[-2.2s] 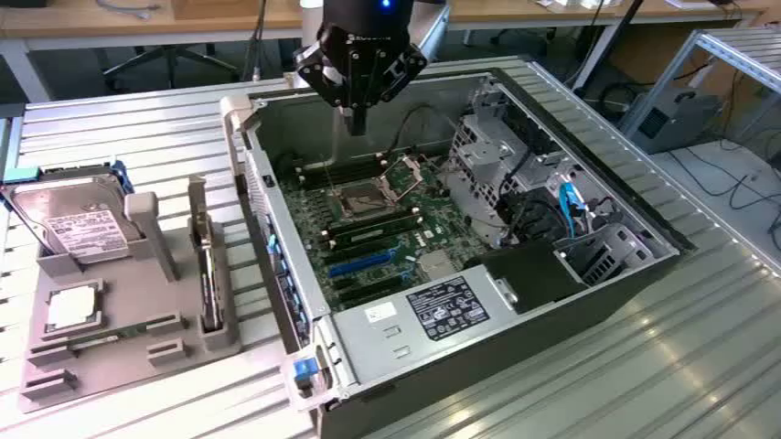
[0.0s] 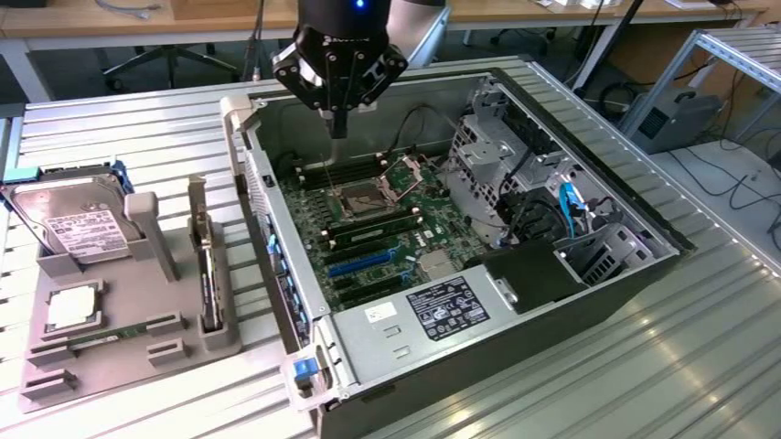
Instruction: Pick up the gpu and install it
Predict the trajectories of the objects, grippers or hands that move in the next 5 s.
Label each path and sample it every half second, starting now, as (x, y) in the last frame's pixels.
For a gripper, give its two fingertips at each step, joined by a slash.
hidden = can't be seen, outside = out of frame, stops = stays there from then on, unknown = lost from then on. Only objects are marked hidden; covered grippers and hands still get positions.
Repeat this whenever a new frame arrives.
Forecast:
gripper: (337, 133)/(336, 133) (334, 134)/(334, 134) (333, 134)/(332, 134) (332, 134)/(331, 134) (330, 134)/(330, 134) (329, 135)/(328, 135) (326, 135)/(326, 135) (324, 135)/(324, 135) stops

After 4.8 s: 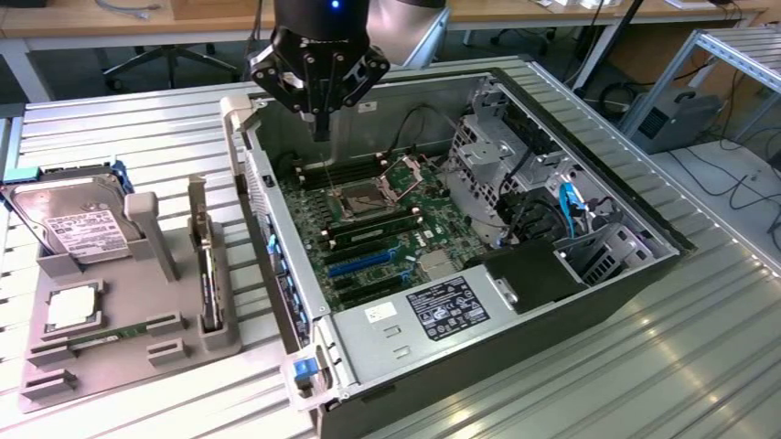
gripper: (320, 136)/(319, 136) (319, 136)/(318, 136) (318, 136)/(317, 136) (316, 137)/(315, 137) (313, 137)/(313, 137) (312, 137)/(311, 137) (311, 138)/(310, 138) (309, 138)/(309, 138) (307, 138)/(306, 138) stops

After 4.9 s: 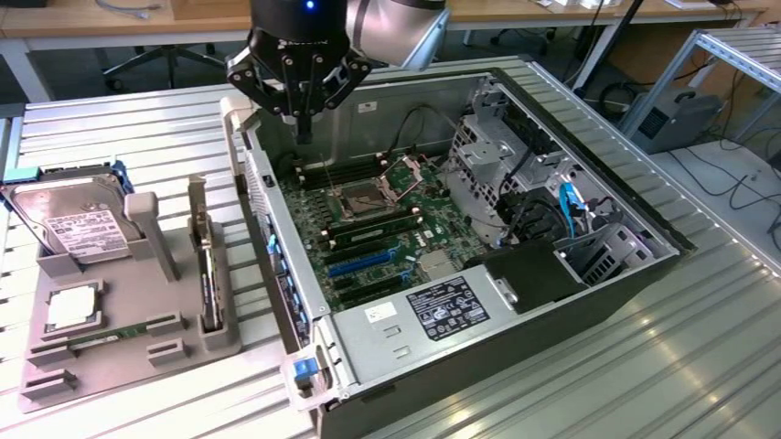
gripper: (303, 139)/(303, 139) (302, 139)/(301, 139) (301, 139)/(301, 139) (300, 139)/(300, 139) (299, 139)/(299, 139) (297, 140)/(296, 140) (295, 140)/(295, 140) (293, 140)/(293, 140) stops

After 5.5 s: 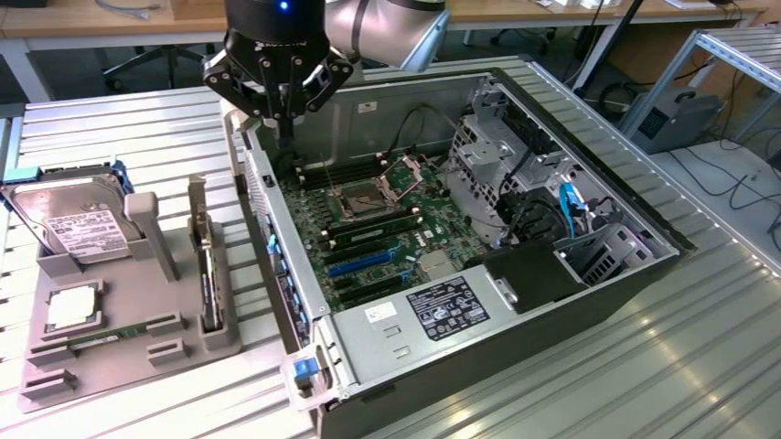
gripper: (286, 142)/(285, 142) (285, 142)/(284, 142) (283, 142)/(283, 142) (281, 142)/(281, 142) (280, 143)/(279, 143) (279, 143)/(278, 143) (278, 143)/(277, 143) (276, 143)/(276, 143) stops

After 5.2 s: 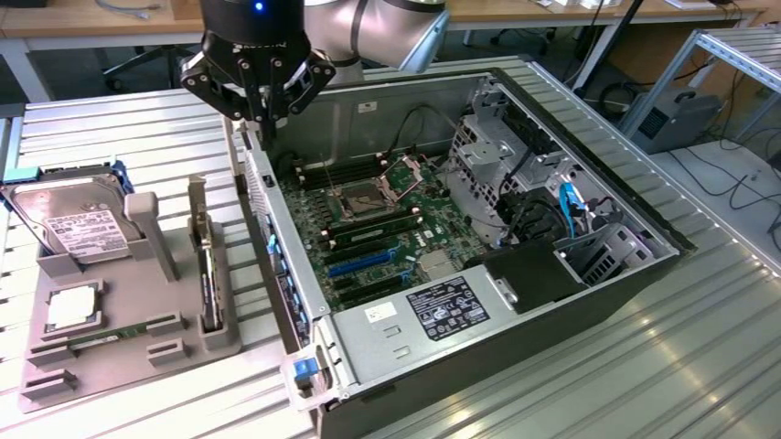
gripper: (270, 144)/(269, 144) (268, 145)/(267, 145) (266, 145)/(266, 145) (263, 145)/(263, 145) (262, 146)/(261, 146) (260, 146)/(260, 146) (259, 146)/(258, 146) (256, 146)/(255, 147) (253, 147)/(253, 147) stops

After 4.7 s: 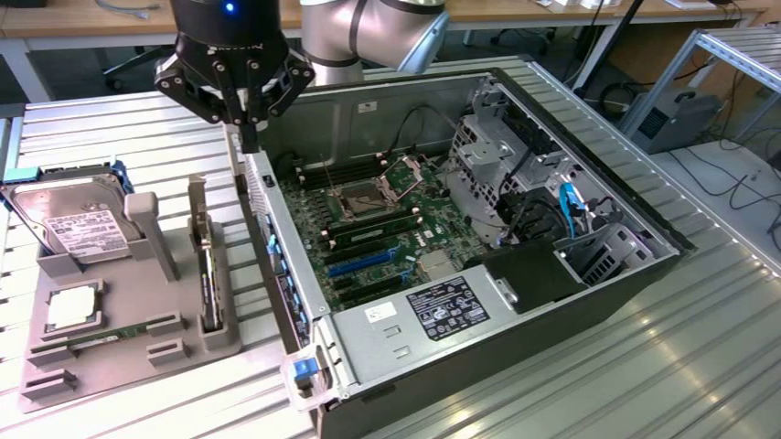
gripper: (251, 147)/(250, 147) (248, 148)/(248, 148) (246, 148)/(246, 148) (245, 148)/(244, 148) (243, 149)/(242, 149) (241, 149)/(240, 149) (239, 149)/(238, 149) (237, 149)/(237, 150) (235, 150)/(235, 150) stops

